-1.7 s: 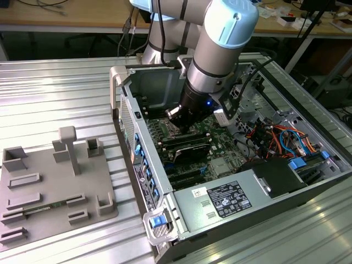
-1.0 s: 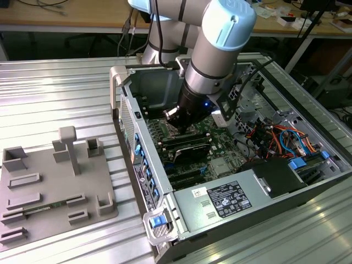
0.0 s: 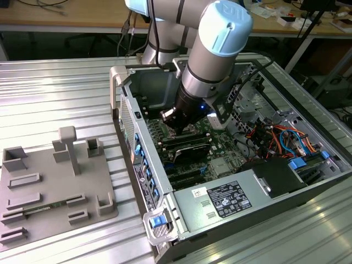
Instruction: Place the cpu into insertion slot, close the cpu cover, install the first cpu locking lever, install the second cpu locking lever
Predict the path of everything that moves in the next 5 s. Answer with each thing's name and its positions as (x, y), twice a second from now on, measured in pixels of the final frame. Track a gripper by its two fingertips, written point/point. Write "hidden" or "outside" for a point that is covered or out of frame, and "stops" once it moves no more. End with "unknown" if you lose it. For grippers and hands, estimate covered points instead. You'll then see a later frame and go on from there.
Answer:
gripper: (180, 129)/(180, 129) (179, 130)/(179, 130) (177, 131)/(177, 131) (176, 131)/(176, 131) (175, 132)/(175, 132) (175, 130)/(174, 130) (174, 130)/(174, 130) (176, 128)/(175, 128) (177, 124)/(177, 124) (179, 120)/(179, 120) (179, 120)/(179, 120)

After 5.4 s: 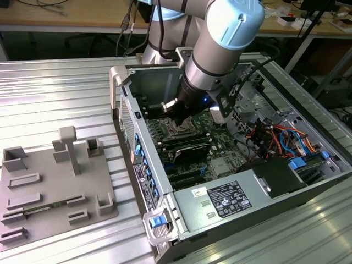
gripper: (180, 120)/(180, 120) (180, 120)/(180, 120) (181, 120)/(181, 120) (181, 120)/(181, 120) (182, 120)/(182, 120) (183, 120)/(182, 120) (183, 119)/(183, 120) (186, 119)/(186, 119) stops

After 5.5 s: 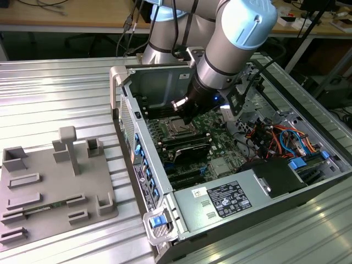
gripper: (188, 119)/(188, 119) (188, 118)/(188, 118) (189, 118)/(189, 118) (189, 118)/(189, 118) (190, 118)/(190, 118) (190, 118)/(190, 118) (193, 118)/(193, 118) (195, 122)/(195, 122) (193, 126)/(193, 126) (186, 127)/(186, 127) (183, 130)/(183, 130)

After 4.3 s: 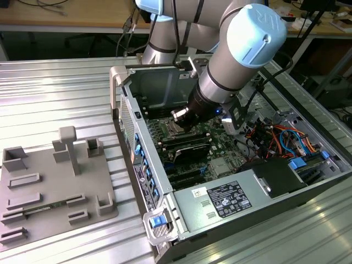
gripper: (188, 126)/(188, 126) (184, 129)/(184, 129) (183, 130)/(183, 130) (182, 129)/(182, 129) (181, 130)/(181, 130) (180, 131)/(180, 131) (179, 132)/(179, 132) (177, 132)/(177, 133) stops

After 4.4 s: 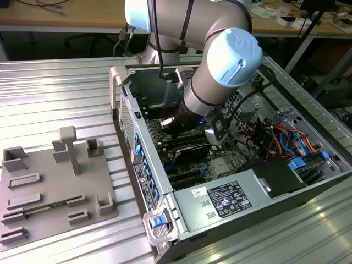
gripper: (176, 132)/(176, 132) (175, 132)/(175, 132) (174, 133)/(174, 133) (173, 133)/(173, 133) (173, 133)/(173, 133) (174, 132)/(173, 132) (173, 132)/(173, 132) (173, 132)/(173, 132) (173, 132)/(173, 132) (174, 128)/(174, 128) (175, 123)/(174, 123)

